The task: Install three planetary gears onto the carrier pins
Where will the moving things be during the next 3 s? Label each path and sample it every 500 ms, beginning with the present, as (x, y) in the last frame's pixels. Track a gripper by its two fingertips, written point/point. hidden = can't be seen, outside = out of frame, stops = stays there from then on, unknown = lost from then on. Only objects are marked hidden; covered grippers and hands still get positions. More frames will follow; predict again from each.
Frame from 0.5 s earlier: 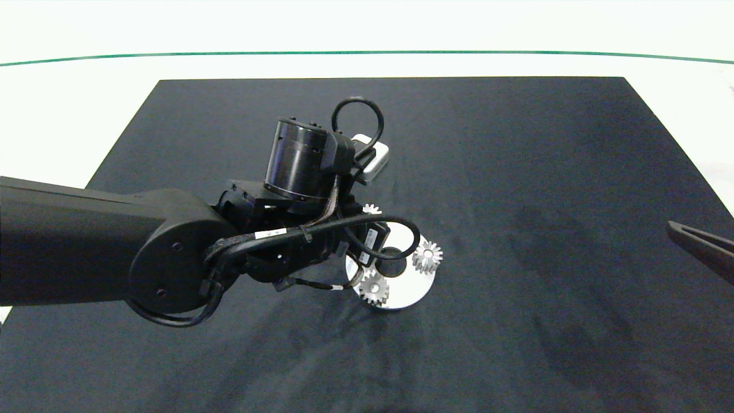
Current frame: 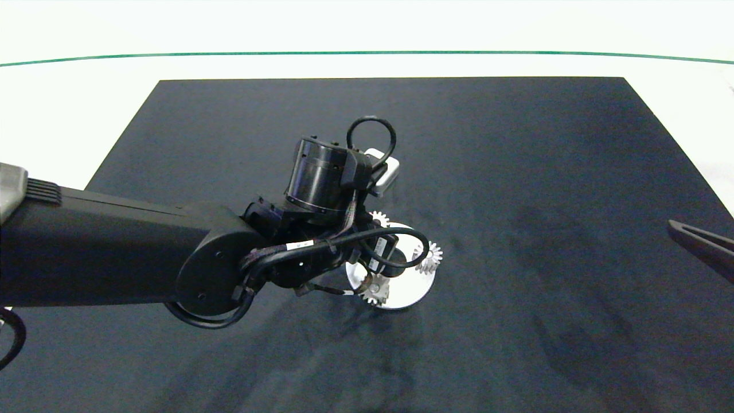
robot's left gripper: (370, 222)/(382, 229) (371, 221)/(382, 228) (366, 220)/(377, 227) (359, 220)/(370, 227) (342, 209)/(393, 240) (340, 206)/(392, 237) (243, 191)/(302, 215)
robot's right gripper: (677, 220)/outside (677, 219)/outside (676, 219)/outside (675, 220)/outside (675, 220)/outside (676, 220)/outside (728, 217)/outside

